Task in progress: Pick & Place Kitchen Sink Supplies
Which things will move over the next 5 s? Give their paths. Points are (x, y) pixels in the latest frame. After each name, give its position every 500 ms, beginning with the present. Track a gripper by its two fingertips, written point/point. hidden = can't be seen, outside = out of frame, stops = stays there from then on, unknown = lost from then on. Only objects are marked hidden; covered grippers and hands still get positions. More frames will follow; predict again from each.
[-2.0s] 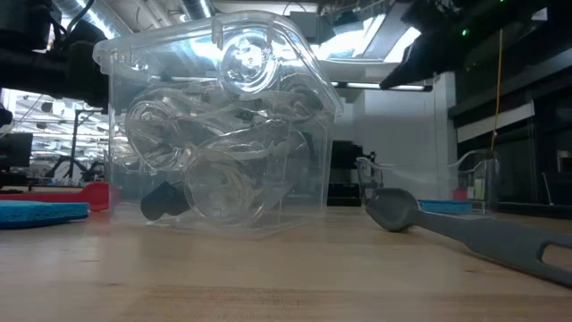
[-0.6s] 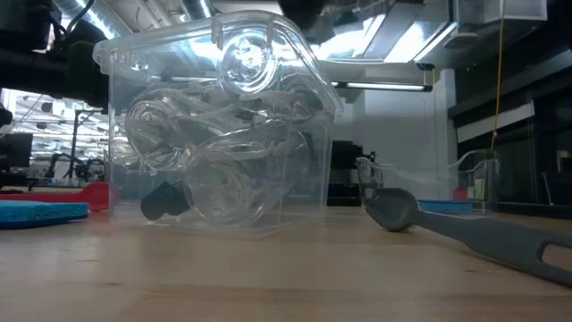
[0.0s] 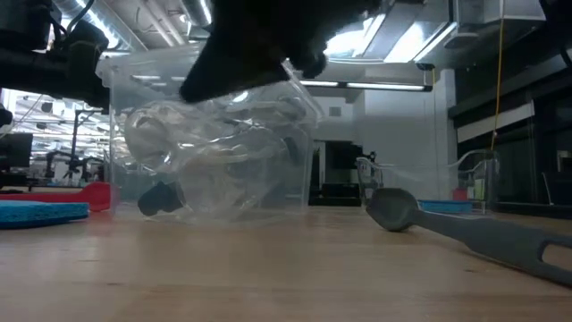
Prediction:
clear plastic bin of bottles: (211, 132) (225, 138) (236, 148) stops
robot's left gripper: (161, 98)/(160, 92) (161, 98)/(160, 92) (161, 98)/(160, 92) (161, 98)/(160, 92) (159, 52)/(148, 26) (153, 10)/outside outside (80, 15)/outside (76, 113)/(35, 93) (65, 180)/(27, 175) (52, 213)/(15, 213)
robot's right gripper: (183, 65)/(183, 65) (258, 69)/(258, 68) (283, 98)/(284, 97) (440, 62)/(440, 62) (469, 25)/(468, 26) (442, 53)/(441, 53) outside (408, 32)/(408, 33) (405, 48)/(405, 48) stops

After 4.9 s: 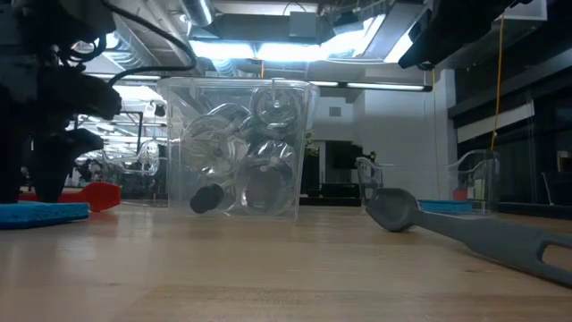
robot's left gripper: (53, 210)/(14, 209) (36, 215)/(26, 215) (40, 189)/(40, 189) (99, 132)/(99, 132) (148, 87)/(148, 87) (173, 33)/(173, 33) (119, 40)/(118, 39) (64, 75)/(54, 60) (66, 130)/(39, 110) (55, 159)/(28, 146) (37, 187)/(3, 179)
robot's right gripper: (405, 46)/(404, 47) (404, 46)/(404, 47) (390, 20)/(387, 28) outside outside outside outside outside outside outside outside

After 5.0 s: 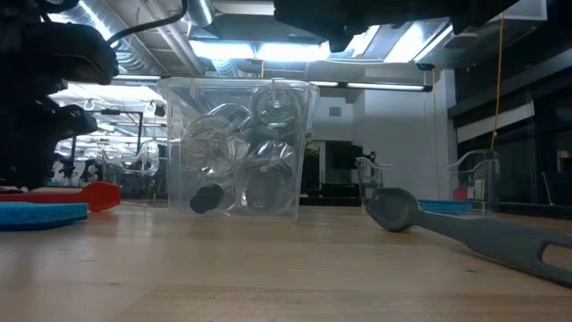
blue sponge with dark scouring pad: (35, 216) (46, 214) (57, 211) (52, 208) (52, 157) hidden hidden hidden (245, 3) (254, 8) (257, 16)
robot's left gripper: (37, 187)/(3, 179) (31, 223)/outside (70, 230)/(57, 236) (62, 219)/(61, 220) (61, 148)/(61, 148) outside outside outside outside outside outside
robot's right gripper: outside outside outside outside outside/(274, 3) outside outside outside outside outside outside

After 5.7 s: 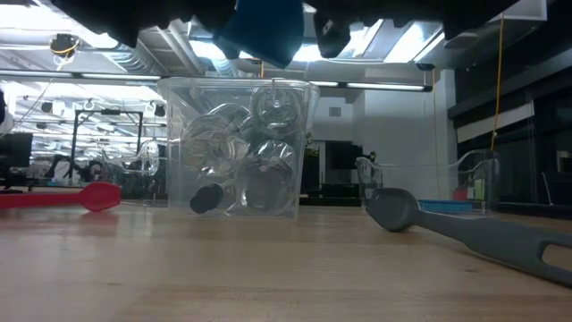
blue sponge with dark scouring pad: (261, 28) (306, 40) (364, 66) (405, 98) (402, 125) (400, 152) (393, 167) (389, 175) (390, 180) (394, 184) (398, 188)
robot's left gripper: outside (247, 17)/(241, 3) (236, 8)/outside (235, 6)/outside (235, 5)/outside (239, 0)/outside stops
robot's right gripper: outside outside (366, 32)/(367, 33) (428, 78)/(429, 78) (425, 108)/(425, 109) (409, 131)/(409, 131) (399, 149)/(399, 149) (395, 156)/(396, 156) (402, 159)/(407, 162) (400, 161)/(416, 167) (405, 174)/(424, 177)

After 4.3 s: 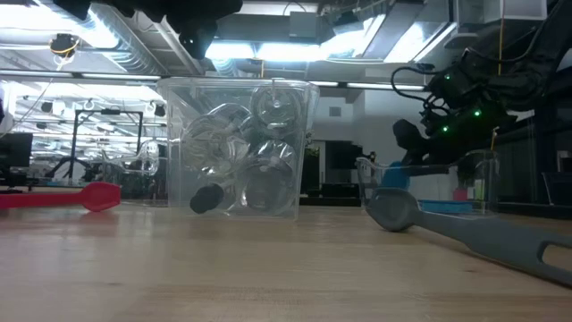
blue sponge with dark scouring pad: (392, 183) (396, 186) (400, 191) (404, 195) (408, 199) stops
light blue sponge: hidden hidden hidden hidden hidden hidden hidden hidden hidden (1, 210) (40, 66)
robot's left gripper: (239, 1)/outside (239, 1)/outside (239, 1)/outside outside outside outside outside outside outside outside (3, 79)/(2, 78)
robot's right gripper: (402, 162)/(412, 167) (402, 167)/(420, 172) (408, 165)/(427, 167) (404, 155)/(421, 160) (386, 110)/(400, 120) (367, 51)/(375, 70) (364, 29)/(370, 52) (359, 40)/(365, 62) (356, 39)/(363, 61) (357, 36)/(363, 59) (355, 33)/(360, 54)

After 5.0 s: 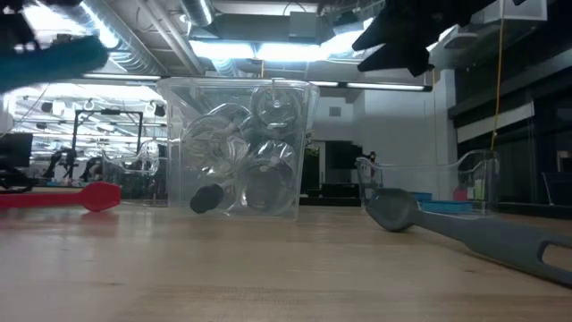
light blue sponge: (40, 66) hidden hidden hidden hidden hidden hidden (261, 17) (346, 57) (409, 83) (444, 118)
robot's left gripper: (3, 79)/(2, 78) outside outside outside outside outside outside outside (236, 7)/outside (235, 5)/outside outside
robot's right gripper: (355, 33)/(360, 54) outside outside outside outside outside outside outside (365, 23)/(365, 24) (423, 48)/(423, 48) (458, 87)/(459, 87)

